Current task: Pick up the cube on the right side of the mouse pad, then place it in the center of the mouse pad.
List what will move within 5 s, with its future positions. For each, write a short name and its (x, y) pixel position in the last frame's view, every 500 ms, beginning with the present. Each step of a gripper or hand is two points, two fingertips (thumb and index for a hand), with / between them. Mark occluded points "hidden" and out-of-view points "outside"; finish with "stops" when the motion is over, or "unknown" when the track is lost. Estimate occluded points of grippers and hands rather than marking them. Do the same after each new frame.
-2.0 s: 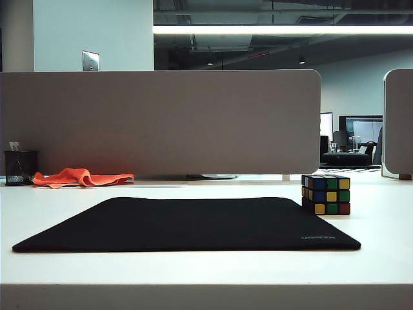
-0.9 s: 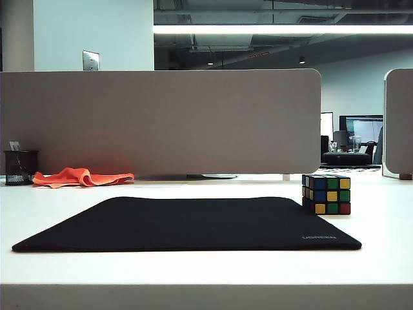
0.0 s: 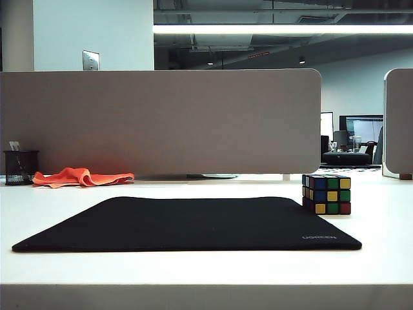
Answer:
Rubik's cube: (326, 194) (326, 194) (326, 194) (326, 194) (326, 194) (326, 194) (327, 194) (327, 190) (325, 165) (285, 175) (244, 186)
right gripper: outside outside (319, 70)/(368, 82) (312, 128)/(360, 133) (304, 166)/(352, 169) (303, 181)/(351, 183) (308, 183)/(344, 183) (308, 179)/(344, 179) (307, 154)/(343, 153) (267, 164)/(304, 164) (225, 175)/(264, 176)

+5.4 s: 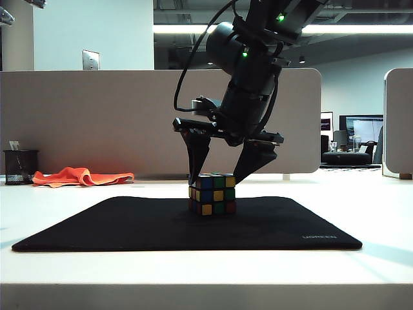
right gripper: (192, 184)/(233, 185) (263, 84)/(274, 77) outside outside outside outside outside outside outside outside outside
human hand: outside outside outside outside outside outside outside outside (358, 99)/(356, 97) (374, 58)/(373, 55) (397, 44)/(399, 41)

